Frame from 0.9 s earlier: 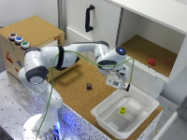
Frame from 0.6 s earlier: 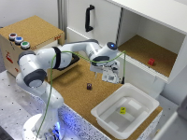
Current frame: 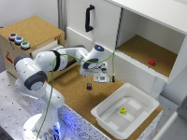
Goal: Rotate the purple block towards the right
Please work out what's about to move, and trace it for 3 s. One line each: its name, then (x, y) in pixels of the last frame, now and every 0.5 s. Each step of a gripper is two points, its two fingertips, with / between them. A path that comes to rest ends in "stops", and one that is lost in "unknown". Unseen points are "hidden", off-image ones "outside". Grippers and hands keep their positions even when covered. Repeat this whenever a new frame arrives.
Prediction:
dark purple block: (89, 86) (89, 86) (89, 86) (90, 87) (93, 85) (95, 83) (97, 83)
gripper: (99, 79)/(88, 78) (95, 82)/(85, 82) (95, 83)/(85, 83) (96, 84)/(88, 83) (96, 81)/(92, 81) (99, 80)/(95, 79) (101, 80)/(99, 77)

